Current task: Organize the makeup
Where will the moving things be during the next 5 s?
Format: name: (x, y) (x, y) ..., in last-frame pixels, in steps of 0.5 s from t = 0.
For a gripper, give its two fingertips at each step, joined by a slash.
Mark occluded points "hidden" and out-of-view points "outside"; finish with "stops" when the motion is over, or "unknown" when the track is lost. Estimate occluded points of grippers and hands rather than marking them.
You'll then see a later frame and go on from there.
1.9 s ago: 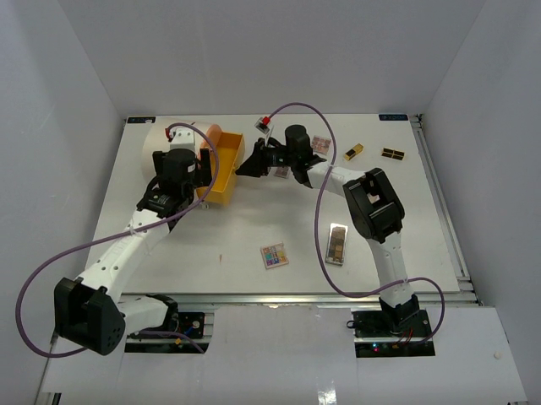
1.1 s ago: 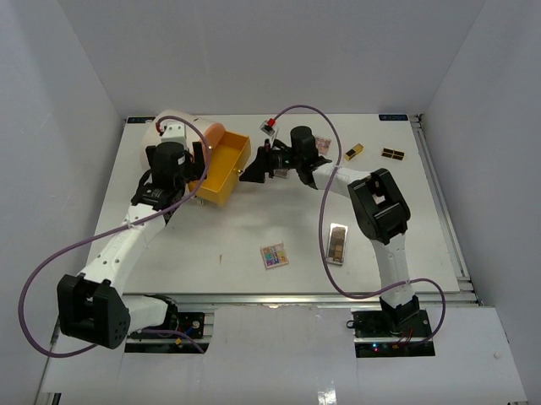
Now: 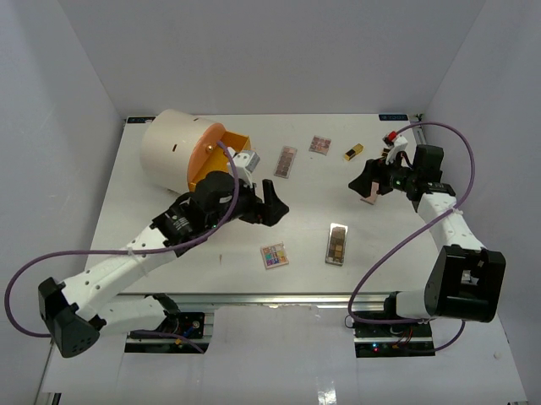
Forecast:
robot's left gripper: (262, 201)/(287, 208) (266, 221)/(291, 231) (258, 231)/(285, 235) (258, 251)/(285, 248) (261, 252)/(284, 247) (262, 251)/(285, 249) (248, 205)/(272, 209) (225, 150)/(250, 152) (212, 127)/(235, 130) (214, 131)/(236, 134) (212, 135)/(239, 140)
robot's right gripper: (348, 184)/(367, 177) (372, 142)/(395, 131) (346, 182)/(361, 175) (335, 198)/(349, 190) stops

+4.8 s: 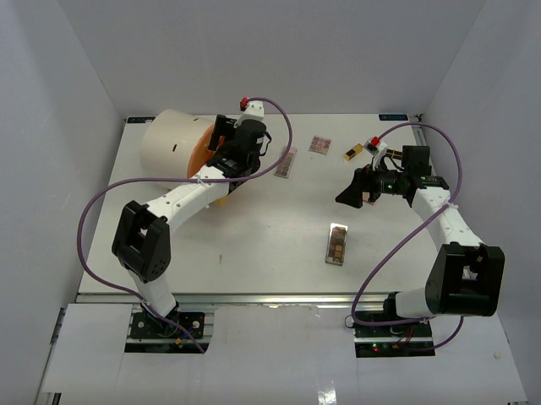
robot's left gripper: (212, 133)/(238, 138) (223, 140)/(252, 148) (214, 173)/(243, 182) (198, 196)/(226, 203) stops
robot's right gripper: (336, 198)/(349, 188) (331, 208)/(344, 194) (331, 243)/(335, 219) (324, 249)/(338, 232) (324, 240)/(347, 231) (325, 236)/(350, 232) (323, 237)/(347, 233) (323, 241)/(345, 239) (329, 241)/(345, 239) stops

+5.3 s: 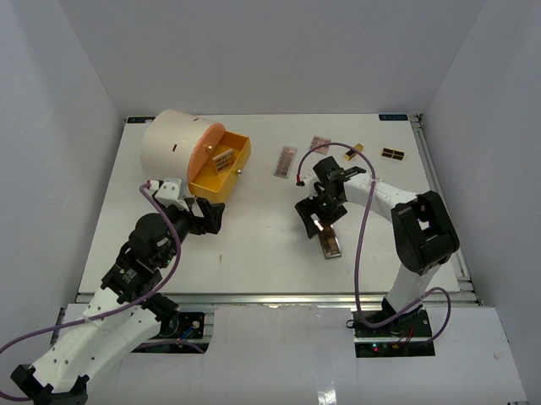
long brown eyeshadow palette with silver edge: (328, 239) (328, 238) (328, 238) (331, 237) (320, 215) (275, 165) hidden hidden hidden hidden (226, 163)
robot's left gripper: (194, 198)/(222, 203) (193, 198)/(222, 202) (192, 198)/(221, 202) (192, 198)/(221, 202) (192, 198)/(221, 202) (180, 196)/(210, 198) (164, 198)/(195, 195) (142, 203)/(172, 196) stops
robot's right gripper: (309, 237)/(327, 225) (313, 237)/(331, 224) (316, 237)/(335, 225) (321, 236)/(333, 228) (315, 226)/(327, 216) (252, 163)/(261, 148) (206, 165)/(212, 147) (206, 162)/(206, 145) (211, 166)/(211, 149) (210, 165)/(212, 138) (223, 137)/(237, 108)

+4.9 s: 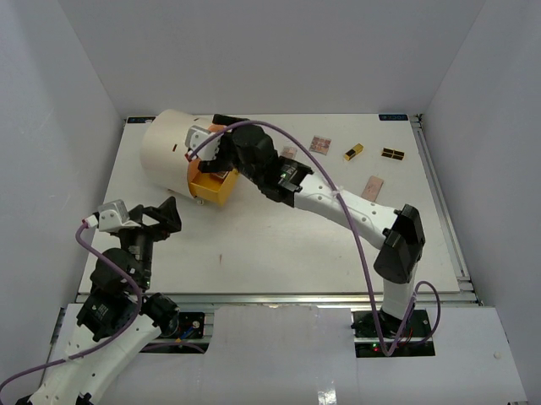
robot's left gripper: (142, 203)/(172, 196) (196, 196)/(224, 203) (282, 165)/(307, 172) (282, 167)/(304, 177) (269, 155)/(291, 163) (276, 158)/(293, 164) (279, 161)/(293, 166) (290, 151)/(304, 161) (231, 154)/(246, 163) (211, 149)/(227, 157) (208, 144)/(232, 157)
robot's right gripper: (215, 147)/(225, 118) (317, 145)/(336, 133) (349, 181)/(368, 173) (354, 180)/(370, 169) (353, 183)/(369, 171) (353, 183)/(368, 171) (352, 184)/(368, 173) (352, 184)/(367, 173) (348, 186)/(362, 174) stops

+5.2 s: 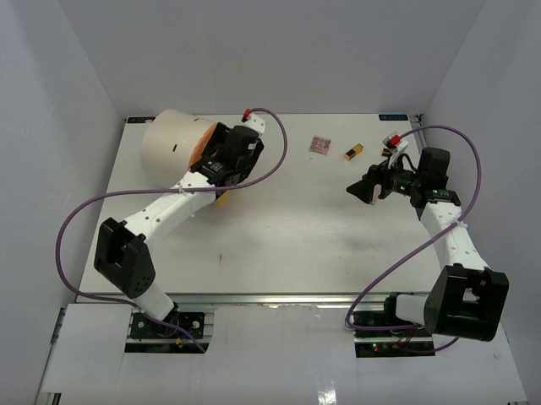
pink rectangular compact: (372, 189) (372, 189) (372, 189) (374, 190) (367, 188) (361, 187) hidden hidden (225, 143) hidden hidden
robot's left gripper: (212, 146)/(237, 159) (199, 175)/(229, 185) (187, 194)/(217, 202) (187, 194)/(217, 202) (186, 193)/(216, 201) (184, 193)/(215, 201) (161, 193)/(193, 196) (154, 194)/(186, 194) stops
robot's right gripper: (346, 188)/(362, 177) (352, 193)/(378, 192) (362, 186)/(387, 189) (366, 189)/(391, 196) (374, 191)/(387, 194) (323, 177)/(335, 170) (272, 161)/(269, 146) (238, 158)/(227, 149) (227, 153)/(217, 144) (227, 157)/(212, 137) (264, 113)/(277, 85)

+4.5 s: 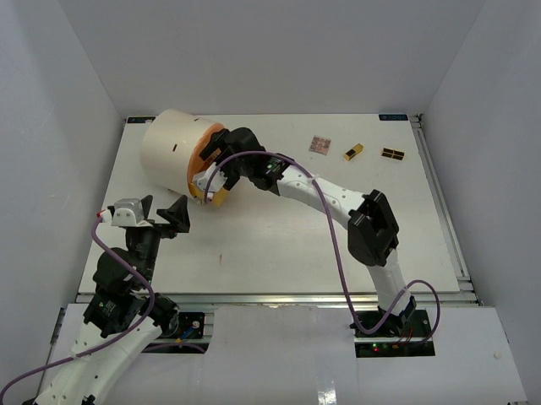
small square pink eyeshadow palette: (320, 145) (320, 145) (320, 145) (320, 145) (321, 145) (322, 144) (321, 145) (318, 147) (273, 147) (227, 149) (213, 156)
robot's right gripper: (227, 157)/(212, 136) (271, 111)/(286, 84) (305, 133)/(329, 128) (308, 133)/(330, 138) (310, 136)/(331, 143) (315, 137)/(336, 143) (311, 141)/(333, 145) (313, 146)/(330, 147) (265, 148)/(276, 131) (216, 160)/(224, 140) (209, 165)/(219, 147)

